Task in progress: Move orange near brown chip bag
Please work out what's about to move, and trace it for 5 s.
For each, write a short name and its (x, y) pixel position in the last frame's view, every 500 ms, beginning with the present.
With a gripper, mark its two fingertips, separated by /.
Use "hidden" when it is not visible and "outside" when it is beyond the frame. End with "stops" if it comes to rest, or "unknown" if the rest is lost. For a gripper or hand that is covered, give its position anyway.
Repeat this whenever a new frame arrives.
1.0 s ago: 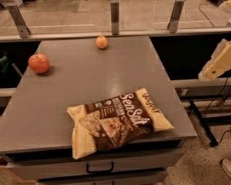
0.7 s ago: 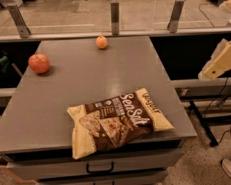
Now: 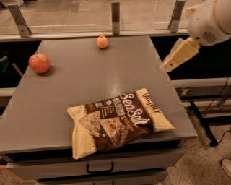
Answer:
orange: (102, 42) (102, 42) (102, 42) (102, 42) (102, 42) (102, 42) (102, 42) (102, 41) (102, 38) (102, 34) (102, 34)
robot gripper: (162, 69)/(186, 11) (133, 59)/(158, 12) (121, 55)/(147, 13) (112, 54)/(139, 17) (95, 51)/(120, 25) (90, 50)/(113, 31) (90, 50)/(110, 35) (95, 46)/(105, 38) (97, 42)/(104, 36) (97, 38)/(104, 31) (97, 39)/(104, 32)

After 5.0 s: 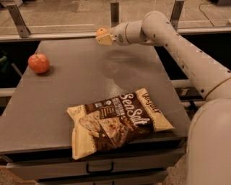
orange: (102, 34) (115, 36) (133, 40) (150, 48) (159, 60) (158, 69) (158, 78) (157, 82) (161, 85) (160, 85) (157, 83)
robot gripper: (97, 39)/(104, 32) (110, 41)/(117, 34) (128, 46)/(135, 37) (146, 54)/(151, 45) (156, 67)/(160, 57) (155, 76)/(158, 65) (155, 85)/(156, 74) (156, 91)/(154, 76) (161, 97)/(152, 72) (163, 90)/(157, 60) (165, 78)/(161, 46)

